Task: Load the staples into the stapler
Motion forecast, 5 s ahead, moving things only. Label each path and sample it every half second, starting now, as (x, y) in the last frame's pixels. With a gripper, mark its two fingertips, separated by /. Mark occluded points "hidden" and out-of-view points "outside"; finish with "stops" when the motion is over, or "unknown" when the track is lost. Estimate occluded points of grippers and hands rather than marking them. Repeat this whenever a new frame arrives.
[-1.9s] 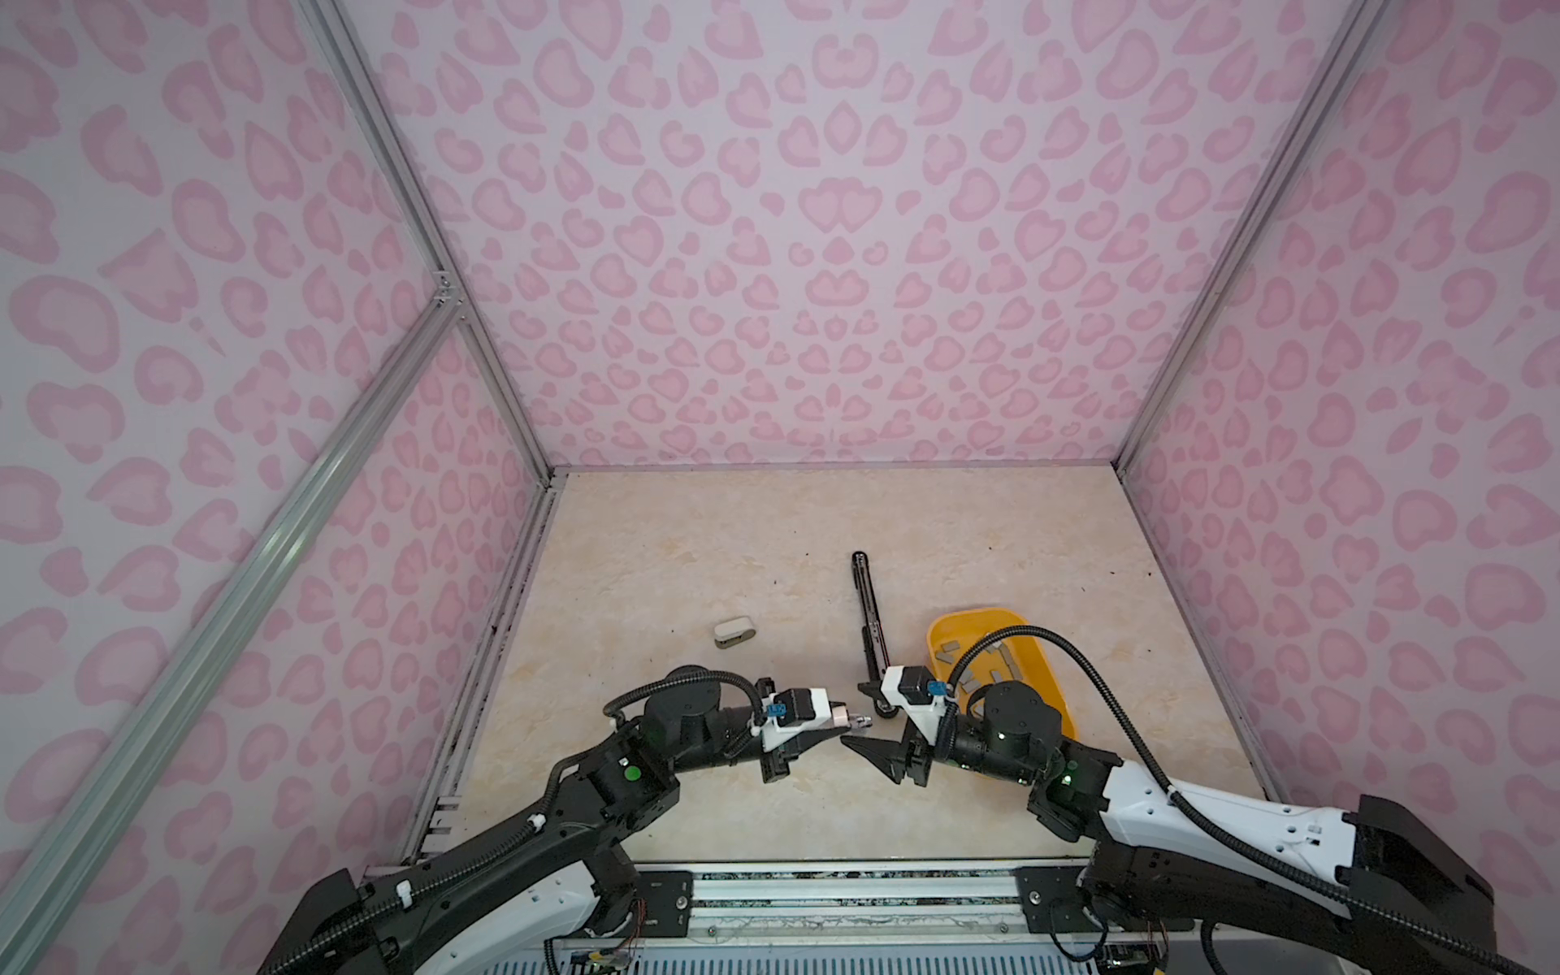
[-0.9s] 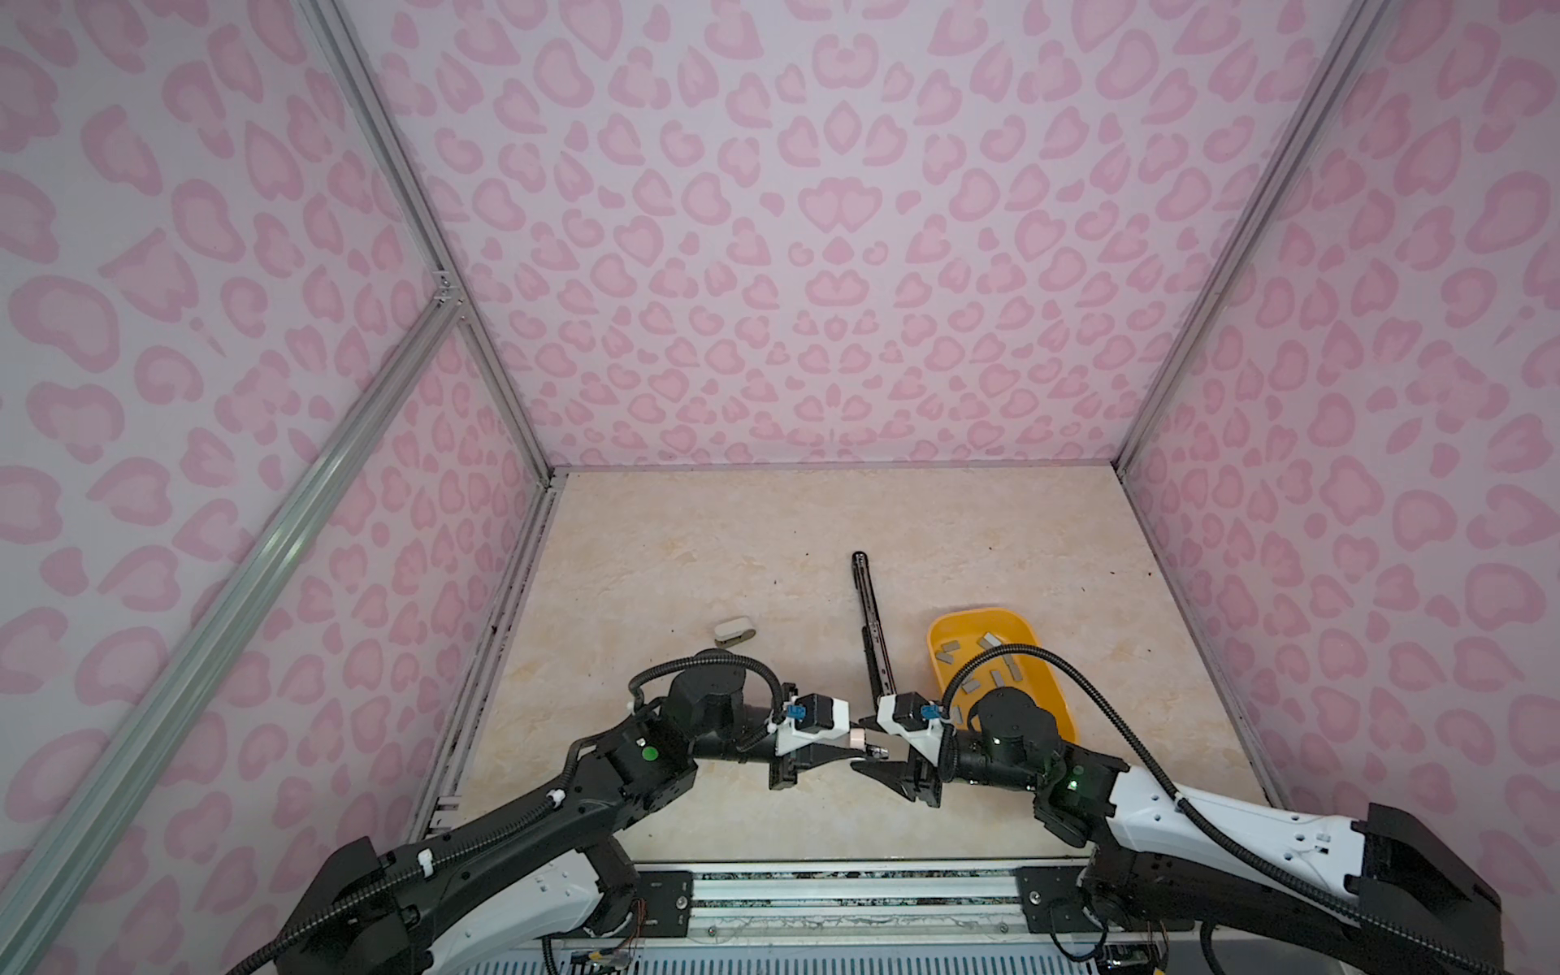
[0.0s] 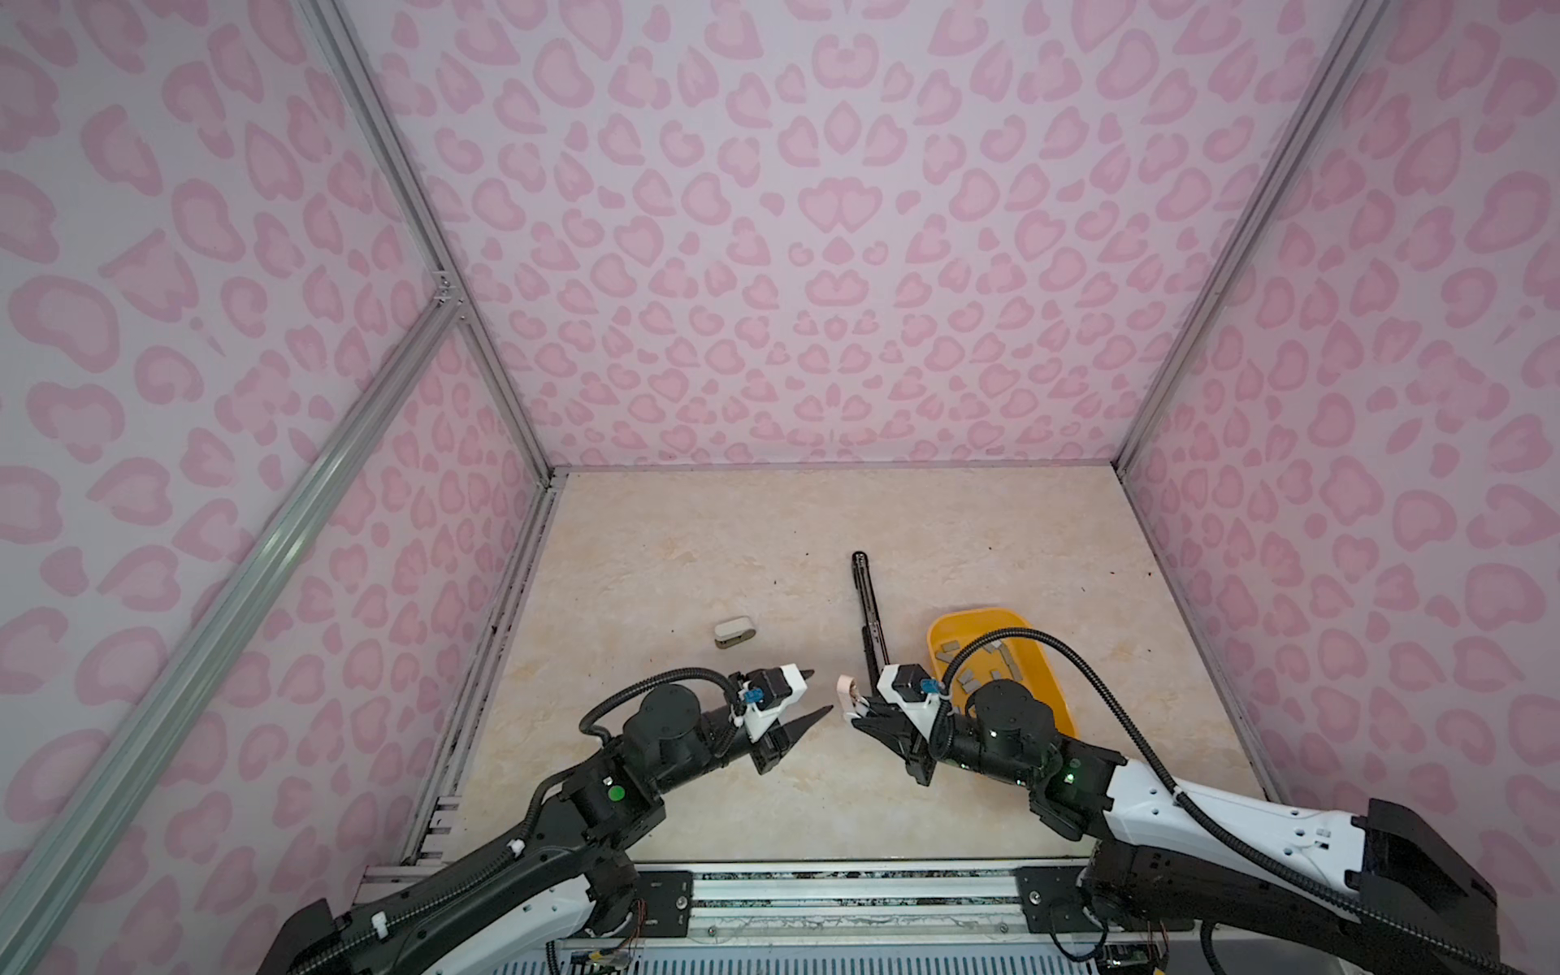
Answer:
small pink stapler: (853, 700) (848, 658) hidden hidden hidden (843, 690) stops
robot's left gripper: (815, 674)/(832, 708) (682, 623)/(742, 636) (668, 620)/(731, 621) (663, 622)/(733, 622) (659, 622)/(728, 620) (642, 624)/(707, 612) (676, 615)/(738, 613) (714, 616)/(766, 622) (721, 627)/(771, 633) (741, 641)/(789, 644) (772, 646)/(818, 652)
robot's right gripper: (855, 719)/(858, 710) (846, 684)/(854, 678) (828, 705)/(837, 700) (835, 696)/(846, 692) (832, 706)/(863, 695) (841, 700)/(872, 686) (846, 692)/(877, 678) (845, 692)/(876, 677) (849, 693)/(881, 677) (850, 617)/(879, 605) (830, 643)/(853, 625)

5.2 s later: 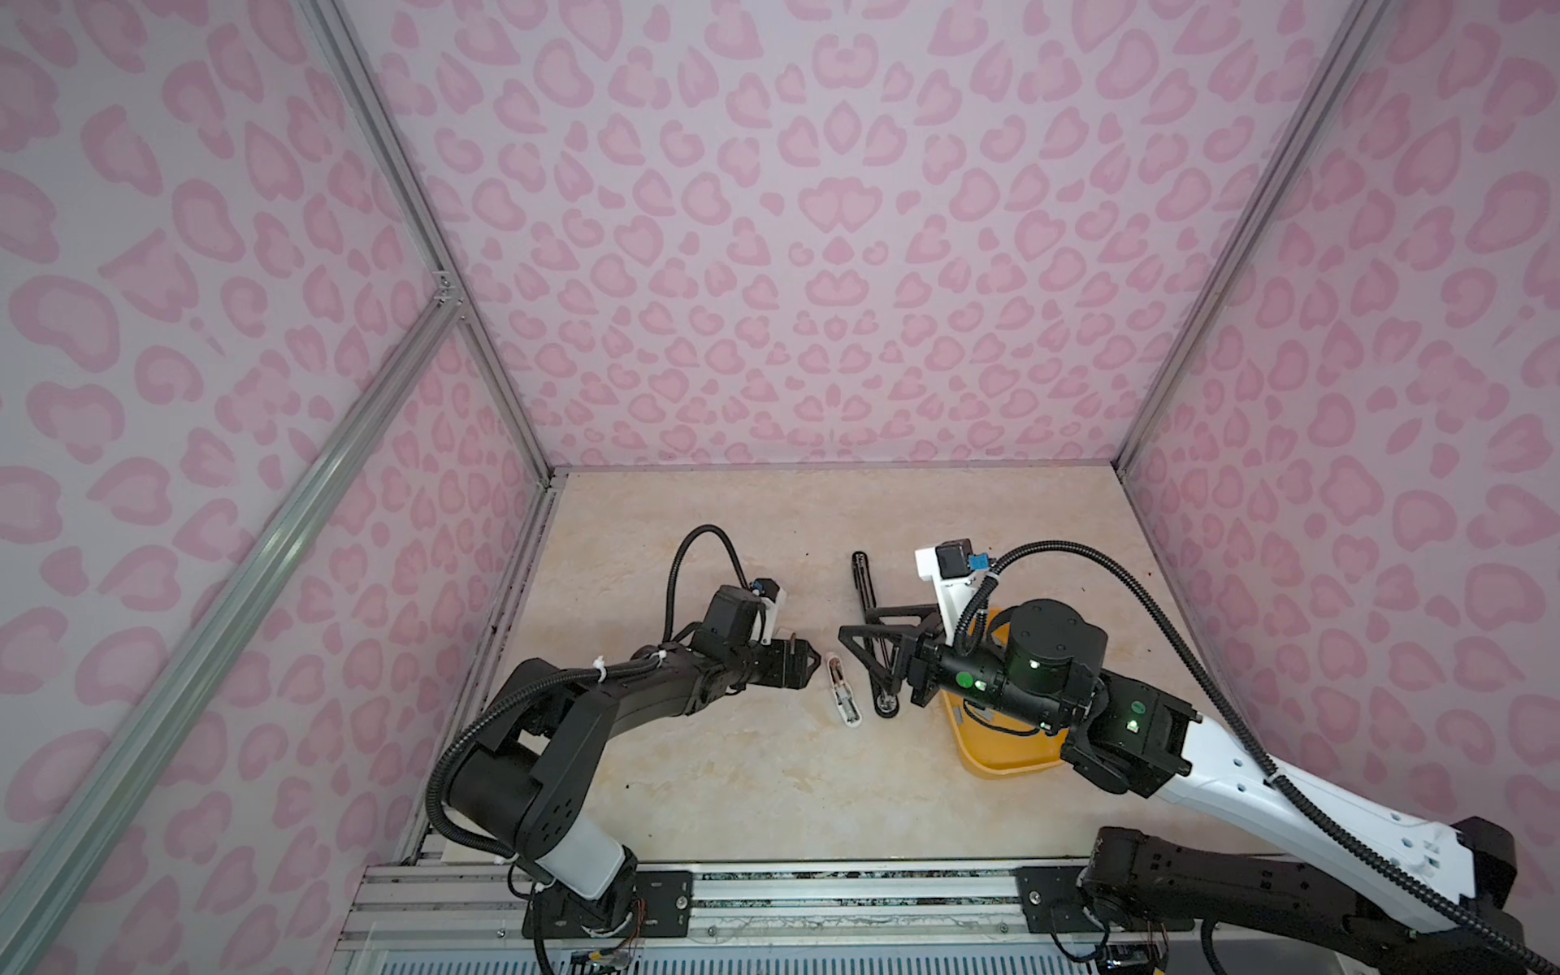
robot's left gripper: (775, 657)/(820, 663) (771, 667)/(818, 674) (766, 659)/(814, 666) (779, 666)/(825, 674) (790, 660)/(837, 670) (737, 565)/(797, 580) (740, 507)/(767, 551) (779, 625)/(772, 654) (801, 648)/(788, 676) (804, 639)/(790, 666) (799, 647)/(795, 656)
robot's right gripper: (839, 633)/(863, 616) (859, 639)/(879, 622) (862, 632)/(883, 616) (920, 593)/(944, 595) (923, 607)/(947, 612) (930, 618)/(957, 621) stops

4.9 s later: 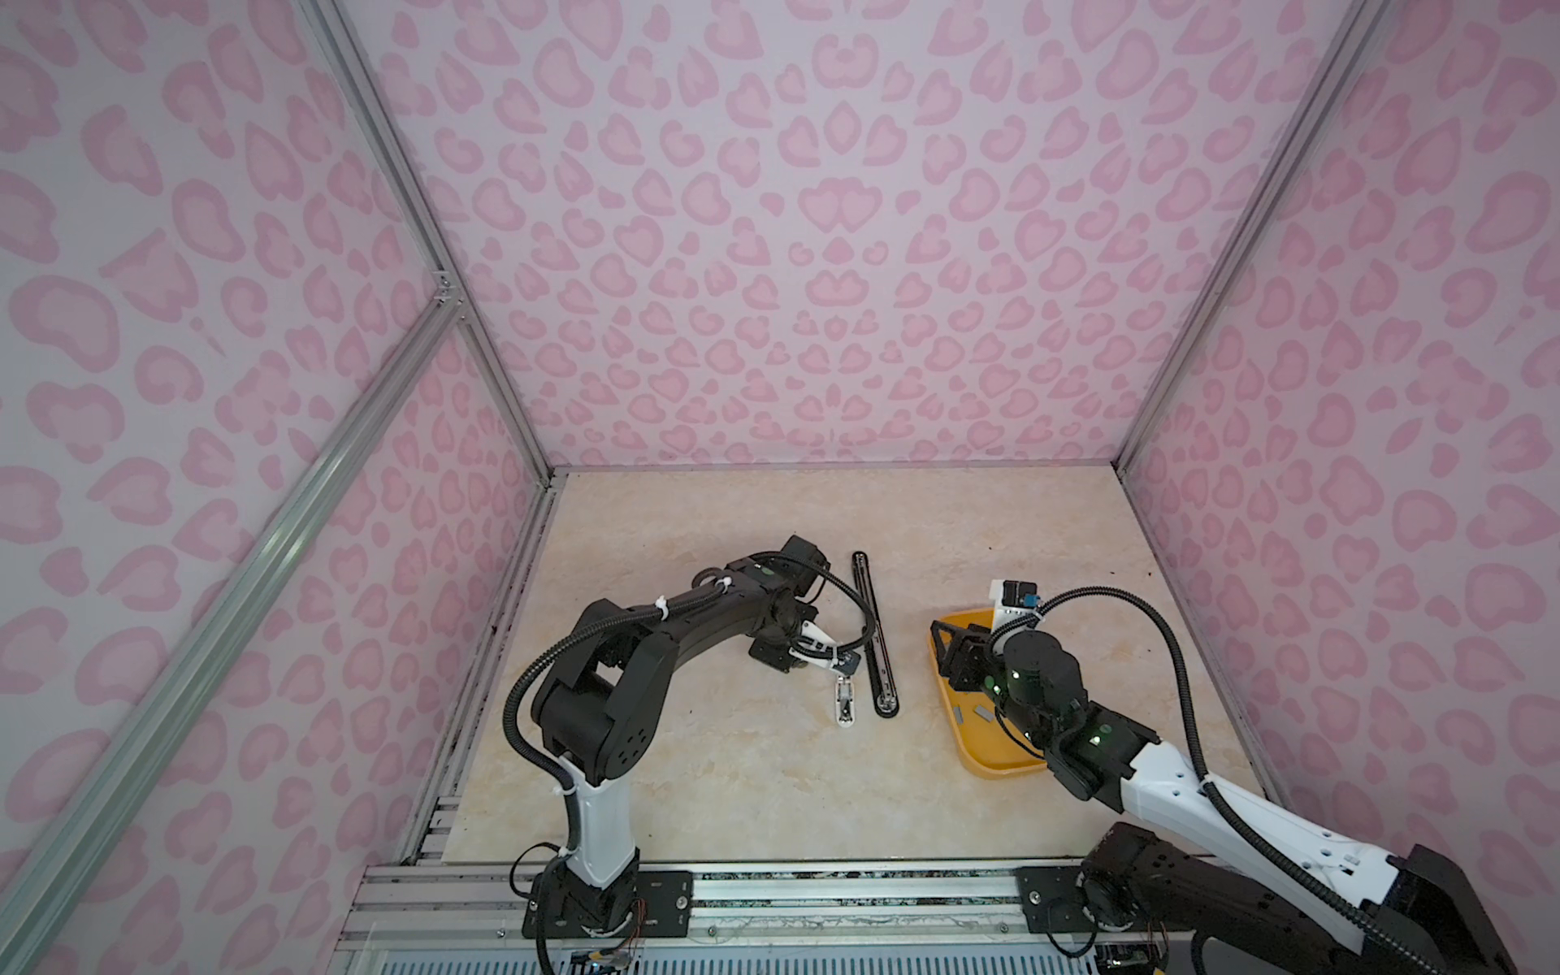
small beige stapler: hidden (768, 565) (758, 582) (764, 611) (797, 639) (802, 641) (826, 661) stops
robot's left gripper: (801, 645)/(794, 658) (780, 582)/(779, 597) (746, 549)/(760, 557) (751, 624)/(764, 629) (795, 635)/(805, 645) (799, 636)/(809, 647) (832, 654)/(840, 667) (840, 668)/(847, 683) (836, 667)/(843, 682) (826, 668)/(833, 683) (821, 659)/(829, 674)
robot's right gripper: (933, 624)/(966, 627) (933, 625)/(966, 628) (925, 626)/(957, 628) (904, 627)/(939, 624) (877, 643)/(913, 632) (862, 655)/(896, 639) (848, 660)/(880, 643) (851, 652)/(882, 640) (861, 649)/(893, 640) (856, 650)/(889, 641) (878, 646)/(902, 639)

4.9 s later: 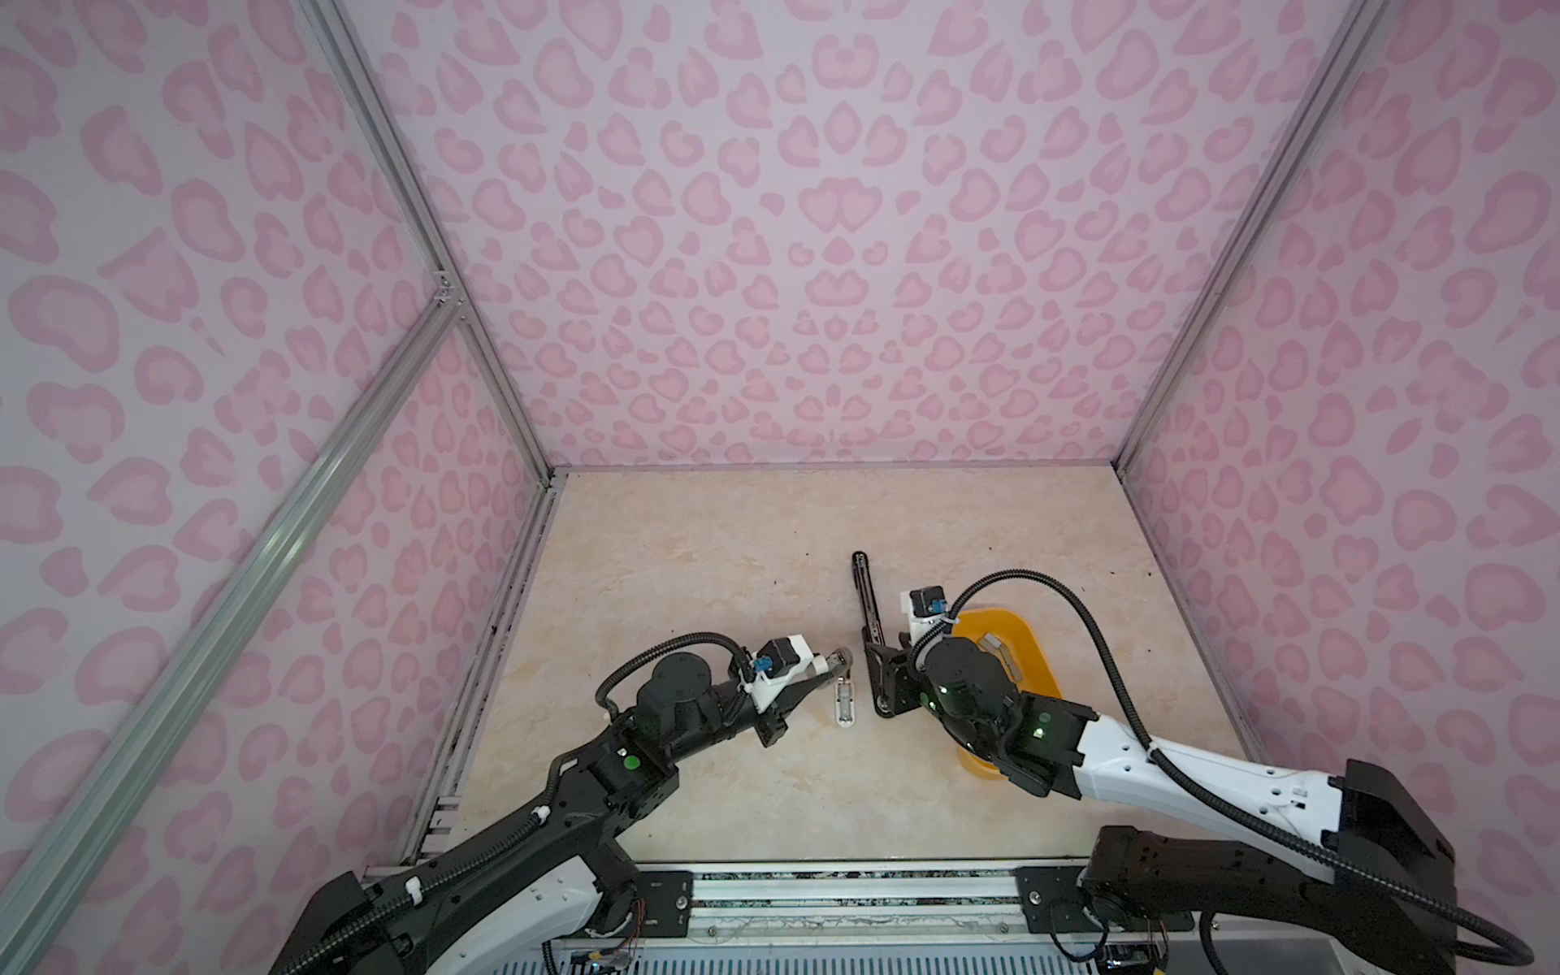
robot's right gripper: (867, 646)/(897, 637) (875, 648)/(889, 641) (868, 649)/(887, 640) (870, 649)/(894, 638) (851, 653)/(877, 639) (842, 662)/(868, 650) (829, 681)/(853, 665) (865, 670)/(890, 647) (855, 699)/(875, 662) (843, 720)/(859, 674) (836, 730)/(849, 680)

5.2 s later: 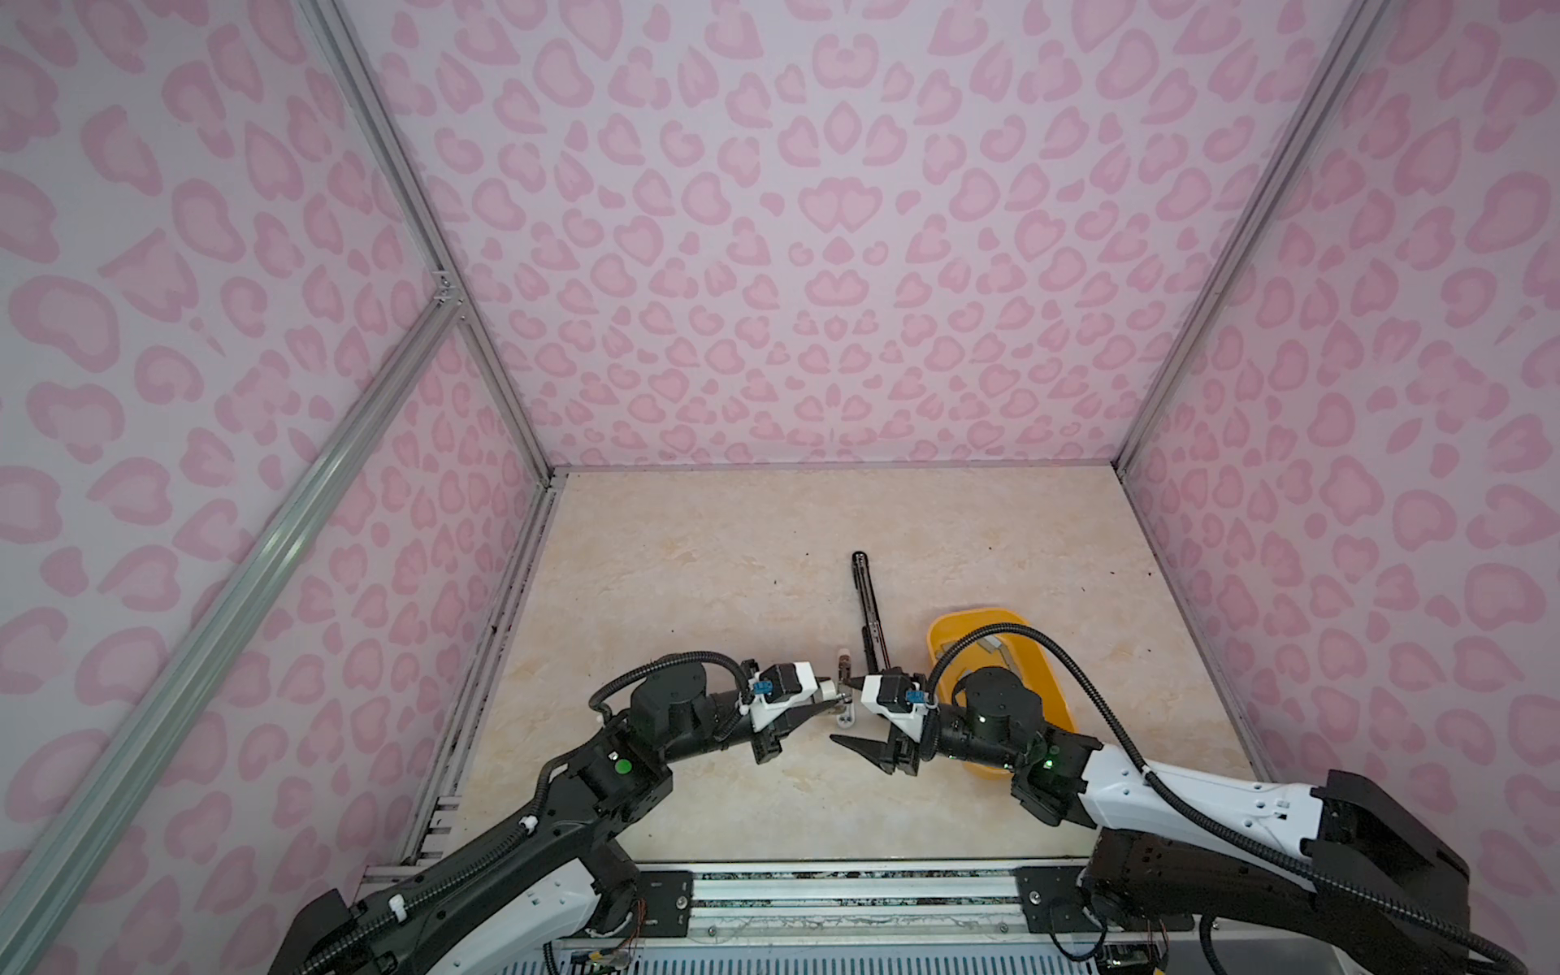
small beige stapler: (821, 695) (830, 710) (834, 712) (844, 676) (868, 631) (875, 624) hidden hidden hidden hidden hidden
robot's left gripper: (830, 684)/(835, 701) (843, 711)/(845, 730) (846, 712)/(847, 731) (807, 654)/(825, 688) (727, 613)/(787, 655) (673, 610)/(742, 623) (608, 631)/(672, 603) (591, 643)/(652, 607) stops
robot's right gripper: (832, 735)/(844, 684) (829, 738)/(837, 694) (829, 736)/(831, 717) (821, 705)/(826, 688) (860, 650)/(872, 640) (839, 656)/(853, 648) (783, 693)/(798, 687) (792, 698)/(807, 694) (787, 714)/(801, 710) (781, 715)/(813, 705) (821, 674)/(854, 666)

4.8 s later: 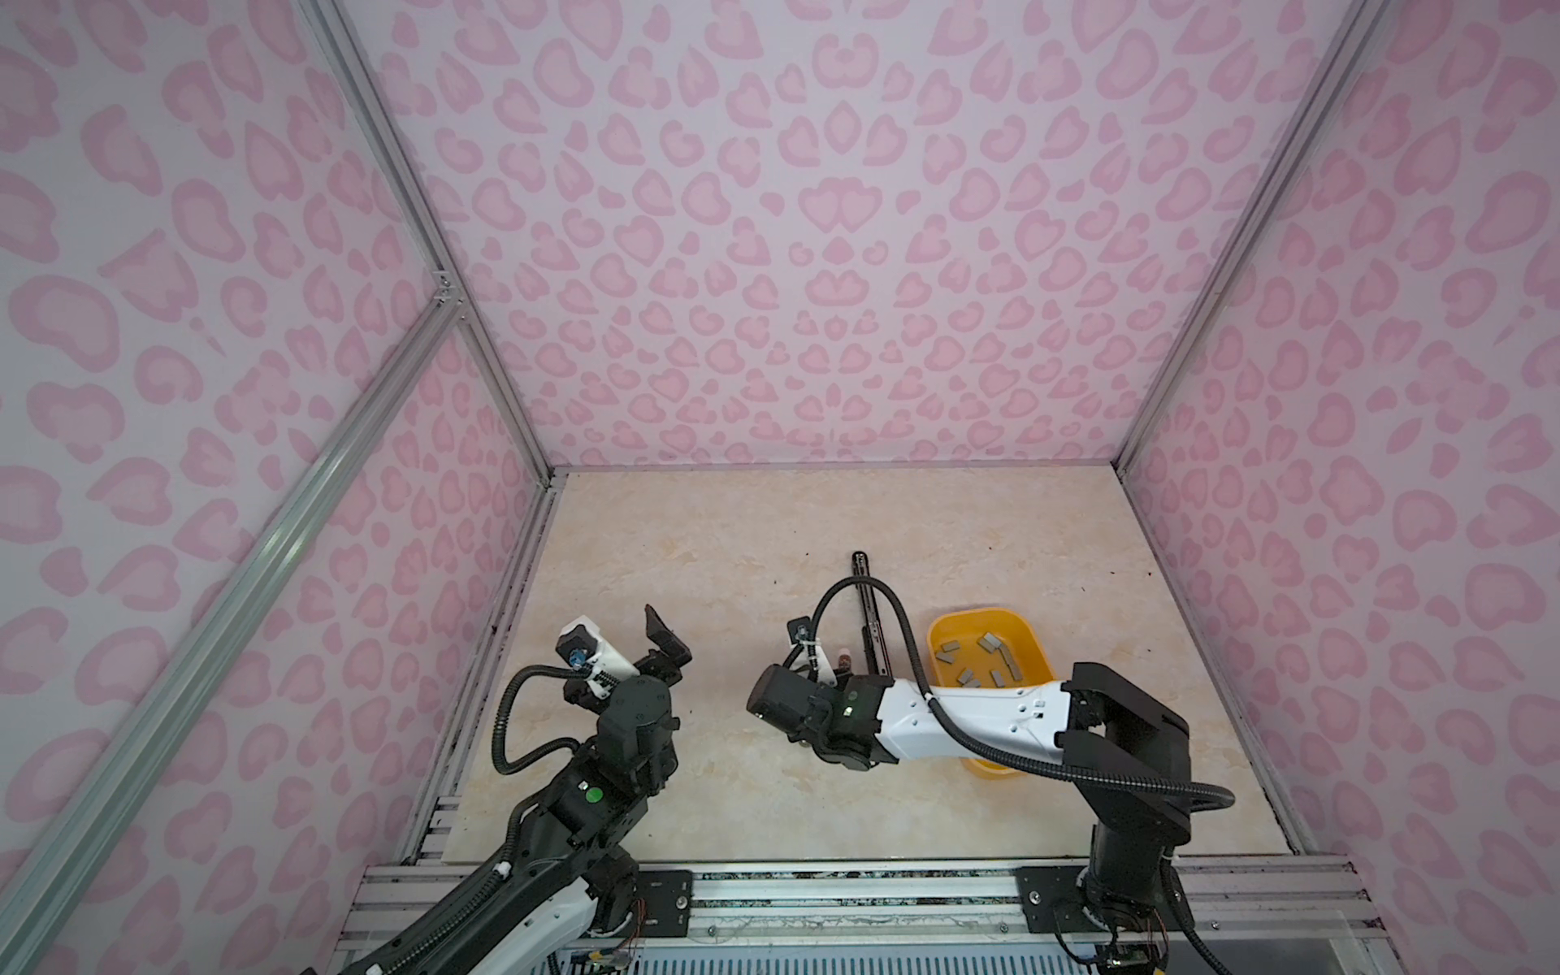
robot's left gripper: (589, 644)/(649, 607) (588, 644)/(648, 607) (592, 643)/(652, 607) (593, 643)/(653, 607) (643, 623)/(706, 604) (680, 638)/(740, 632) stops
robot's right gripper: (794, 689)/(827, 680) (828, 672)/(863, 664) (819, 673)/(848, 665) (820, 672)/(846, 665) (912, 627)/(931, 625) (988, 679)/(1003, 680) (966, 718)/(980, 719) (947, 707)/(964, 708) (981, 666)/(1002, 668) stops

